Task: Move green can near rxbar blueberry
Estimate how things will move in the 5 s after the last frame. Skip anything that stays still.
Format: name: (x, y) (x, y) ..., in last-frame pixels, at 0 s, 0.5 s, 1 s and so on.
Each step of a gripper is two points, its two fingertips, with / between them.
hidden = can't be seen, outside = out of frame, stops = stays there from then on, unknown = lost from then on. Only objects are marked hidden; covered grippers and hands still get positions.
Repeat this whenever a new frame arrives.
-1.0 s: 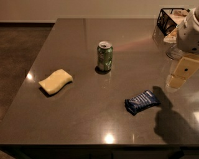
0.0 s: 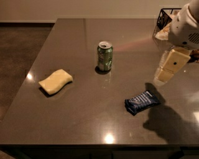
green soda can: (105, 56) (105, 56) (105, 56) (105, 56) (105, 56) (105, 56) (105, 56) (105, 57) (109, 55) (120, 55) (131, 61)
robot gripper: (158, 83)/(158, 71) (138, 75)/(139, 64) (120, 68)/(121, 58) (106, 62)/(109, 52) (99, 60)/(103, 50) (98, 61)/(102, 50) (99, 60)/(102, 50) (100, 56)/(103, 48) (104, 54)/(106, 46) (114, 54)/(117, 46) (126, 59)/(128, 51)

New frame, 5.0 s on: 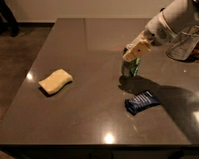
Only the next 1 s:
green soda can: (131, 61) (138, 68) (142, 74)
robot gripper: (126, 59)/(128, 51) (134, 67)/(137, 58) (139, 73)/(142, 63)

